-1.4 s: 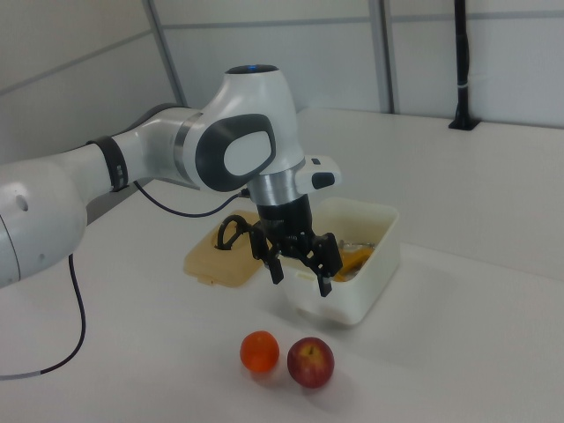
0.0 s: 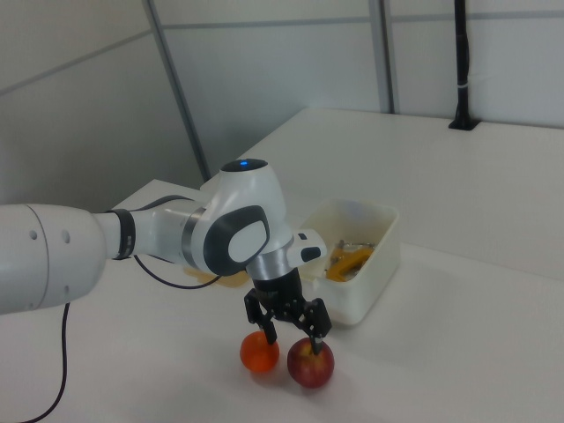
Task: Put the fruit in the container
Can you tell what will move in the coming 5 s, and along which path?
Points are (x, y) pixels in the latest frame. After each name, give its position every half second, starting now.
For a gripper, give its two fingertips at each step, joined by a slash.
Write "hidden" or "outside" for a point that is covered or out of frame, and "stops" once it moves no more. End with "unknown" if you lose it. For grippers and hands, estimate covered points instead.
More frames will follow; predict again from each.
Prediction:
red apple: (310, 362) (310, 362) (310, 334) (313, 285) (324, 249) (335, 273) (337, 279) stops
orange: (259, 352) (259, 352) (259, 352) (259, 352) (259, 352) (259, 352) (259, 352) (259, 352) (264, 329) (274, 289) (283, 249)
gripper: (317, 351)/(275, 342) (328, 362)/(286, 356) (330, 362)/(292, 357) (324, 285)/(288, 276) (339, 249)/(306, 235) (330, 269)/(293, 255) (289, 318)/(251, 311) (273, 339)/(234, 337) (277, 362)/(241, 362) (271, 337)/(240, 337) (297, 265)/(266, 259)

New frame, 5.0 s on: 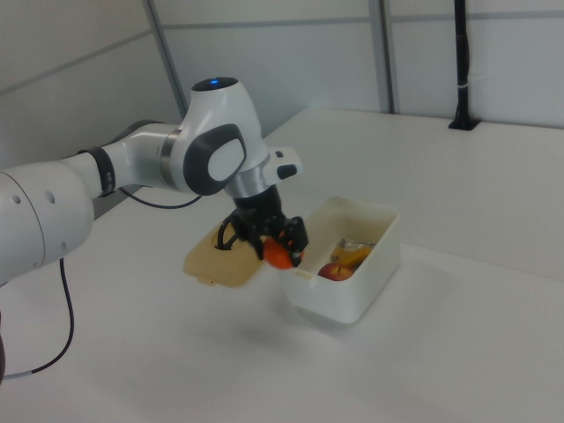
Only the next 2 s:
orange: (283, 249) (297, 266) (308, 278) stops
gripper: (297, 265)/(266, 259) (324, 257)/(289, 247) (327, 285)/(286, 275) (330, 295)/(287, 283) (329, 295)/(285, 284)

